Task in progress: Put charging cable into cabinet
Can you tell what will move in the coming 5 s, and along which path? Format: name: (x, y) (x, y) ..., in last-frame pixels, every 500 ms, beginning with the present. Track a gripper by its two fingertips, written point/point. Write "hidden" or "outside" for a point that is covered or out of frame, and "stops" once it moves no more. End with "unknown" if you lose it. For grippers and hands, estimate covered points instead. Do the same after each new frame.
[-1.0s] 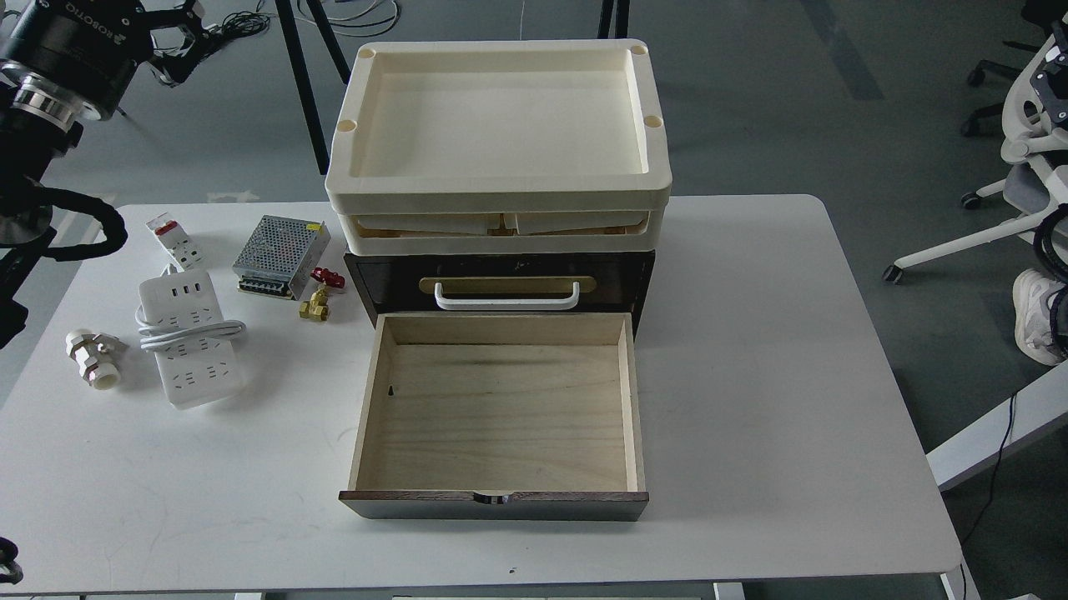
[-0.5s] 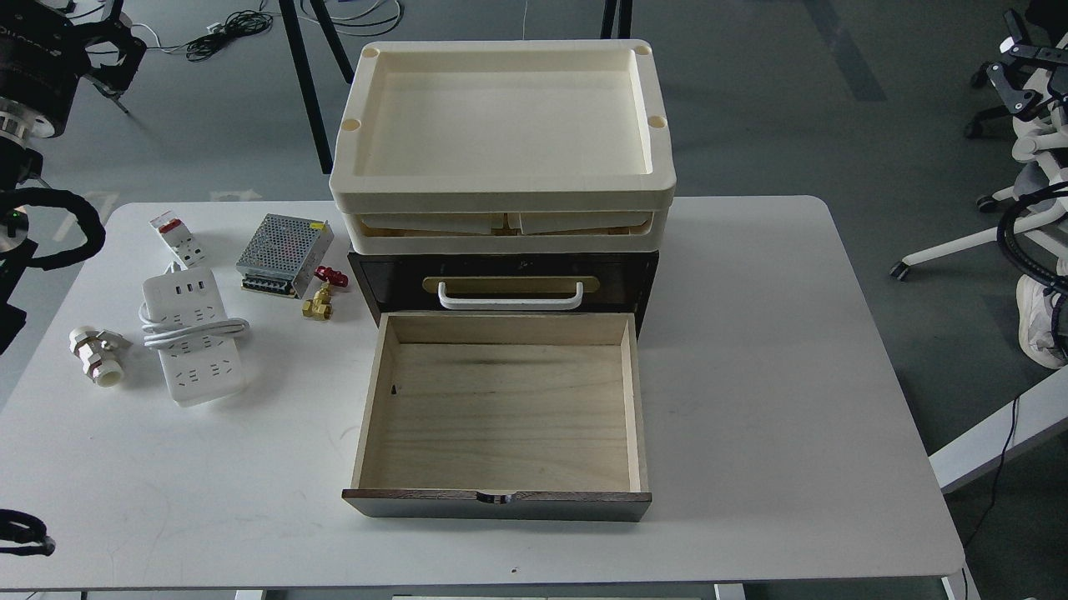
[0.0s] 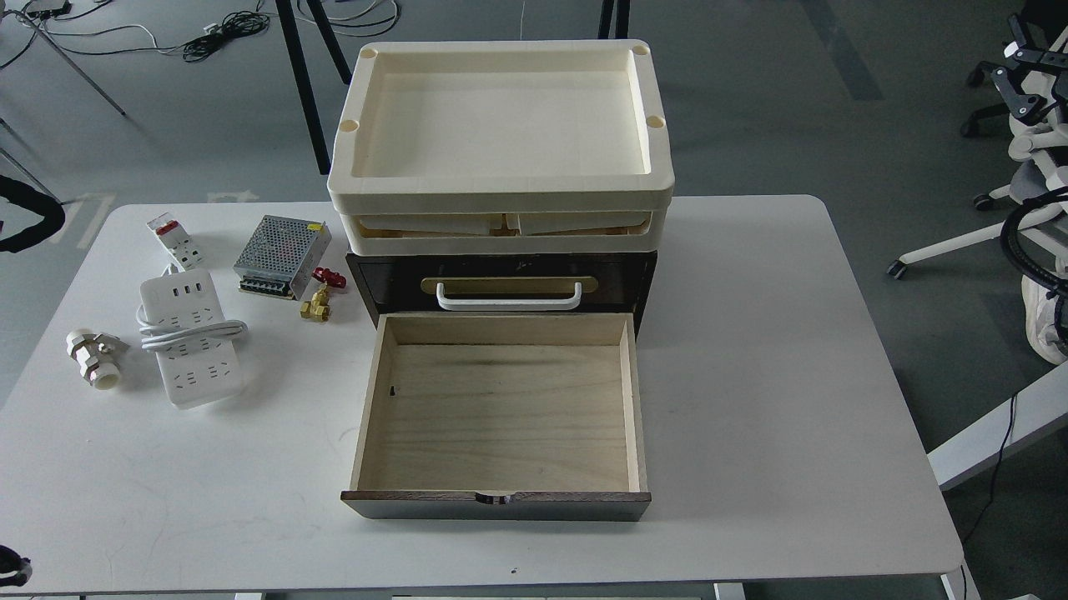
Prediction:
robot's left gripper: outside outside (207, 317)/(152, 276) (240, 335)/(191, 290) (241, 339)/(196, 295) (224, 336)/(188, 299) (220, 332)/(186, 298) (222, 335)/(190, 302) (216, 345)/(194, 320) (211, 335)/(198, 320) (200, 332)/(200, 332)
robot's right gripper: outside/(1024, 17) outside/(1034, 42) outside/(1048, 59) outside/(1043, 75) outside/(1048, 85) outside/(1045, 92) outside/(1045, 96) outside/(1046, 98) stops

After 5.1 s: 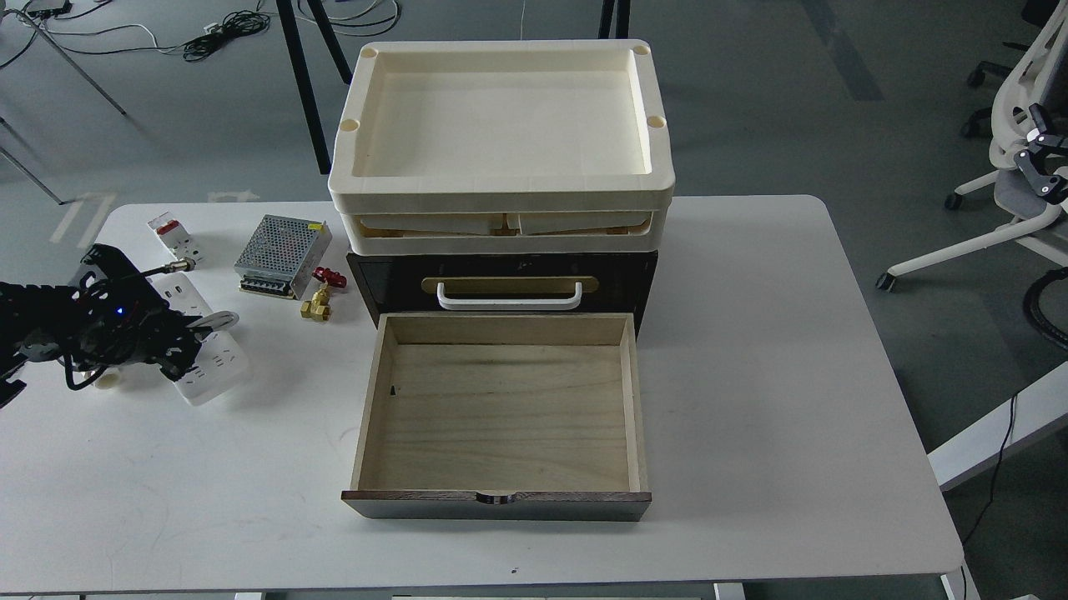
white power strip with wrapped cable: (195, 337) (174, 280) (181, 318) (230, 379) (400, 404) (489, 400) (483, 406) (481, 419) (479, 431) stops
robot's left gripper: (200, 323)/(200, 323) (170, 263)/(170, 263) (76, 266)/(76, 266) (210, 337)/(210, 337) (405, 364)/(405, 364) (483, 352)/(483, 352) (455, 348)/(455, 348) (468, 357)/(446, 351) (399, 236)/(374, 254) (121, 33)/(155, 105) outside
robot's right gripper: outside/(1046, 106) outside/(1044, 105) outside/(1063, 96) outside/(1066, 105) outside outside outside outside outside outside outside

